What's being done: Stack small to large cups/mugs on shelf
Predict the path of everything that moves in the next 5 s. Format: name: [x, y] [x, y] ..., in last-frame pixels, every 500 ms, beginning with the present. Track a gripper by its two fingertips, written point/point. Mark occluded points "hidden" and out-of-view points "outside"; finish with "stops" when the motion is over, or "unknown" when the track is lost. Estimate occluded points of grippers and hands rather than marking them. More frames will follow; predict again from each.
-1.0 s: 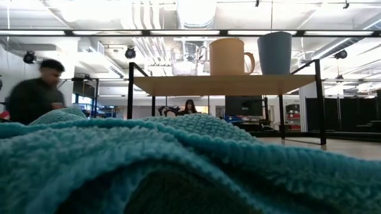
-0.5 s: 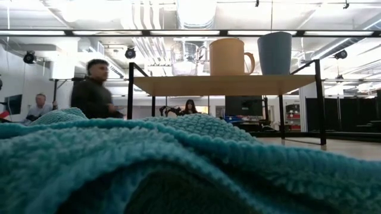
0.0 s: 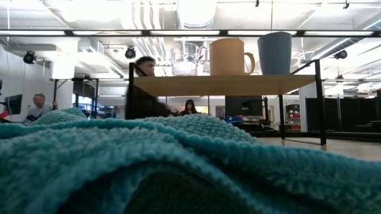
robot's left gripper: outside outside outside outside outside outside outside outside outside outside [79, 2]/outside
robot's right gripper: outside outside outside outside outside outside outside outside outside outside/[328, 5] [328, 22]/[322, 28]

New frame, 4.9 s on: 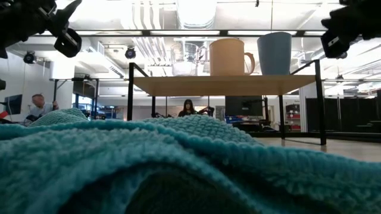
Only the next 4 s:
robot's left gripper: [80, 3]/outside [76, 10]/[68, 1] [71, 12]/[62, 4] [72, 13]/[64, 5] stops
robot's right gripper: [329, 15]/[322, 21] [352, 3]/[343, 9] [352, 17]/[342, 23] [347, 32]/[338, 37] [347, 39]/[338, 44] stops

